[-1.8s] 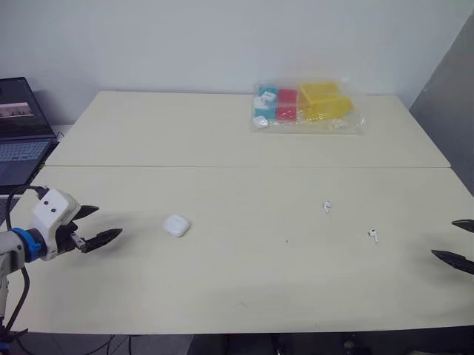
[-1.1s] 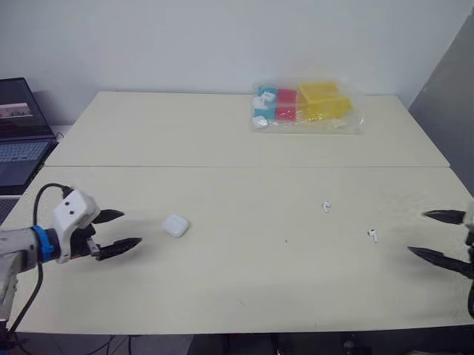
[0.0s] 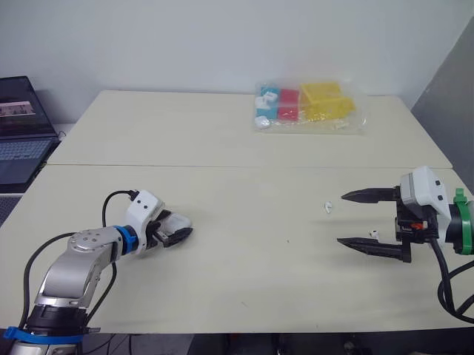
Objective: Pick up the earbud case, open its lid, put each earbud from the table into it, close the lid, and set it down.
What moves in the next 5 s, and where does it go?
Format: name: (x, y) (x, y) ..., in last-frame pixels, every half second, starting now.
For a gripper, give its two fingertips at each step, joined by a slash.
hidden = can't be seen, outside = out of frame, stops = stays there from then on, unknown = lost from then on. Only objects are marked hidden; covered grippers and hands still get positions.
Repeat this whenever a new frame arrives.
white earbud case: (177, 226) (181, 223) (211, 225) (272, 217) (288, 226) (289, 223) (289, 223) (290, 222) (292, 221) (302, 221) (317, 221)
left gripper: (172, 212)/(193, 229) (178, 212)/(196, 227) (210, 213)/(225, 232) (278, 201)/(284, 231) (298, 209)/(298, 242) (299, 206)/(299, 240) (299, 206)/(299, 240) (299, 205)/(299, 238) (292, 199)/(293, 234) (275, 192)/(281, 230) (277, 201)/(285, 235)
right gripper: (341, 197)/(337, 239) (339, 199)/(335, 241) (339, 197)/(333, 236) (333, 196)/(319, 225) (310, 217)/(293, 228) (299, 217)/(281, 225) (294, 222)/(279, 229) (293, 223)/(282, 228) (294, 222)/(285, 227) (305, 219)/(297, 228) (322, 214)/(317, 230)

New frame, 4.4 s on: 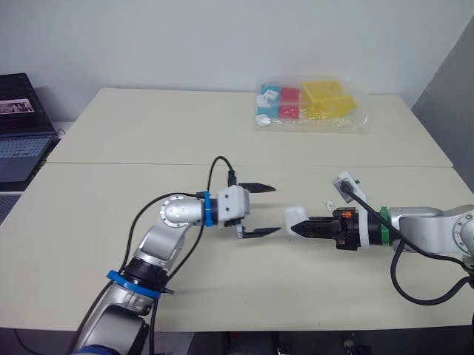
white earbud case: (297, 221) (318, 221) (314, 221) (311, 221) (309, 220) (310, 221) (303, 218) (296, 206) (294, 201) stops
left gripper: (276, 189)/(281, 228) (274, 201)/(282, 235) (292, 201)/(300, 235) (303, 204)/(311, 234) (303, 211)/(309, 227) (303, 214)/(309, 229) (295, 212)/(302, 226) (289, 202)/(296, 214) stops
right gripper: (299, 221)/(290, 228) (323, 214)/(317, 230) (318, 213)/(314, 229) (314, 213)/(312, 229) (313, 212)/(310, 229) (311, 212)/(310, 230) (341, 197)/(342, 229) (309, 185)/(308, 218) (298, 177)/(296, 211) (302, 173)/(299, 207) (307, 170)/(303, 204)

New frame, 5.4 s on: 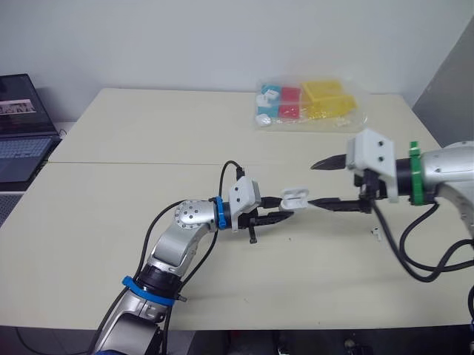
white earbud case: (295, 199) (284, 194) (288, 201) (290, 203) (288, 203) (284, 204) (282, 207) (280, 209) (283, 211) (286, 214) (287, 215)
white earbud: (376, 234) (376, 234) (375, 233) (375, 233) hidden hidden hidden (378, 250) stops
left gripper: (287, 200)/(295, 213) (279, 196)/(286, 207) (281, 202)/(289, 214) (283, 205)/(290, 217) (281, 205)/(289, 216) (278, 205)/(285, 216) (275, 208)/(283, 219) (274, 211)/(282, 222) (276, 213)/(284, 224) (280, 216)/(287, 226) (280, 217)/(288, 228)
right gripper: (310, 168)/(307, 202) (379, 198)/(357, 219) (395, 220)/(368, 233) (386, 223)/(361, 235) (373, 228)/(367, 229) (364, 230)/(361, 237) (368, 239)/(368, 248) (371, 240)/(372, 255) (375, 235)/(374, 258) (379, 236)/(377, 259) (376, 237)/(375, 254)

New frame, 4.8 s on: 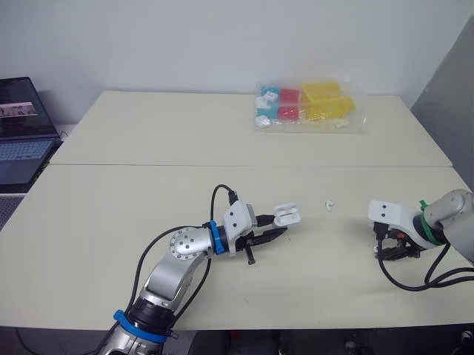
white earbud case: (287, 215) (286, 214) (286, 209) (287, 198) (286, 189) (286, 184) (286, 184) (286, 183) (283, 185) (281, 191) (281, 197)
white earbud: (378, 250) (378, 248) (365, 227) (336, 194) (308, 182) (292, 176) (293, 179) (293, 181) (291, 185) (288, 191) (289, 197)
left gripper: (280, 217)/(288, 228) (280, 216)/(287, 227) (280, 210)/(288, 221) (281, 200)/(288, 211) (281, 191)/(289, 202) (281, 186)/(290, 196) (281, 187)/(290, 197) (281, 186)/(289, 197) (278, 187)/(286, 197) (275, 193)/(284, 203) (275, 199)/(284, 210)
right gripper: (376, 235)/(375, 257) (375, 239)/(374, 252) (362, 222)/(360, 232) (333, 188)/(329, 199) (307, 176)/(301, 185) (292, 170)/(285, 179) (294, 173)/(287, 182) (301, 169)/(284, 189) (325, 172)/(303, 197) (351, 185)/(329, 203) (344, 193)/(323, 205)

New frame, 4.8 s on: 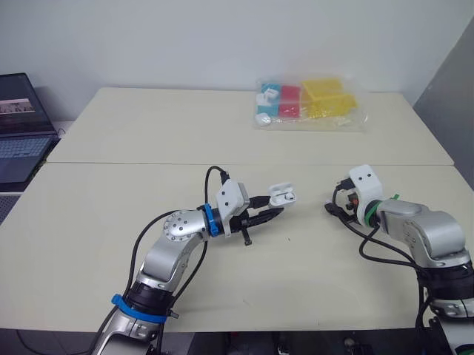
right gripper: (347, 192)/(324, 206) (341, 194)/(322, 203) (334, 197)/(323, 202) (329, 192)/(323, 195) (337, 194)/(320, 199) (341, 200)/(318, 206) (335, 205)/(320, 207) (331, 204)/(325, 206) (335, 197)/(329, 200) (342, 199)/(323, 208) (342, 203)/(320, 213)

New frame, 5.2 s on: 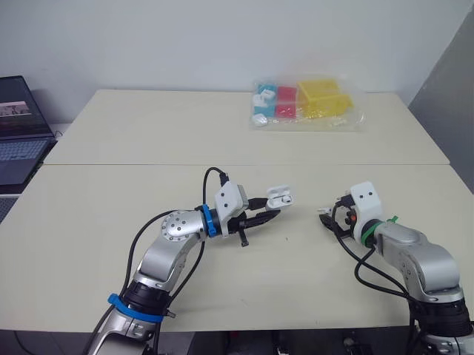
white earbud case: (279, 197) (279, 197) (277, 200) (275, 203) (270, 209) (272, 208) stops
white earbud: (287, 199) (287, 199) (284, 202) (282, 204) (277, 210) stops
white earbud: (324, 211) (324, 211) (338, 234) (352, 257) (351, 247) (353, 248) (353, 248) (353, 248) (353, 248) hidden (372, 247)
left gripper: (273, 200)/(281, 211) (273, 200)/(281, 211) (270, 202)/(278, 213) (268, 204)/(276, 215) (264, 211)/(272, 221) stops
right gripper: (341, 205)/(319, 215) (329, 206)/(320, 211) (338, 229)/(336, 235) (347, 251)/(352, 260) (344, 240)/(353, 254) (358, 225)/(366, 248) (369, 221)/(357, 239) (367, 234)/(346, 243) (363, 237)/(341, 244) (352, 237)/(344, 243) (367, 243)/(367, 251)

